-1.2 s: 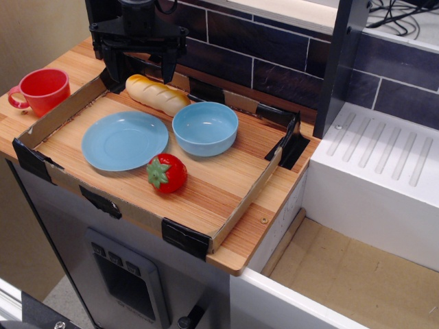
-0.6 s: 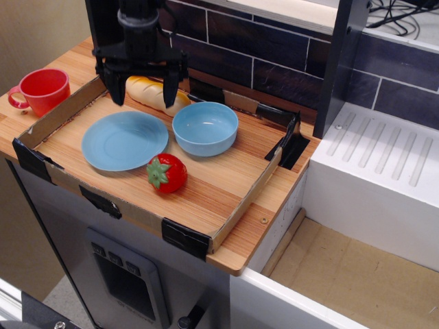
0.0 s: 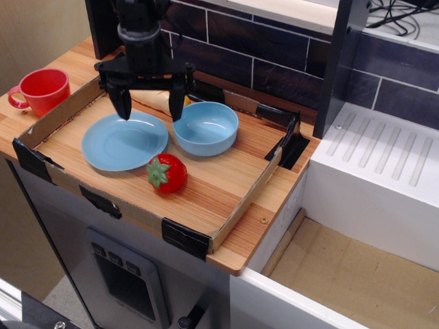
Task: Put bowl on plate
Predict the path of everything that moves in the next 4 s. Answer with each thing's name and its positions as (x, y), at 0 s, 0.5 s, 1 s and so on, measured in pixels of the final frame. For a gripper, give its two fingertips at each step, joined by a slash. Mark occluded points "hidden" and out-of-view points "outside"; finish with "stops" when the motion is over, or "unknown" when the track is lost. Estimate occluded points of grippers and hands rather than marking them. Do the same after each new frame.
light blue bowl: (205, 129) (206, 129) (208, 128) (211, 127) (181, 97) (130, 111) (111, 129) (113, 131) (114, 132)
black robot gripper: (126, 119)/(176, 121) (145, 126)/(192, 128) (158, 128)/(188, 129) (171, 130)/(185, 130) (143, 104)/(153, 102) (92, 115)/(102, 115) (75, 132)/(85, 133) (64, 122)/(91, 123) (57, 117)/(95, 117)

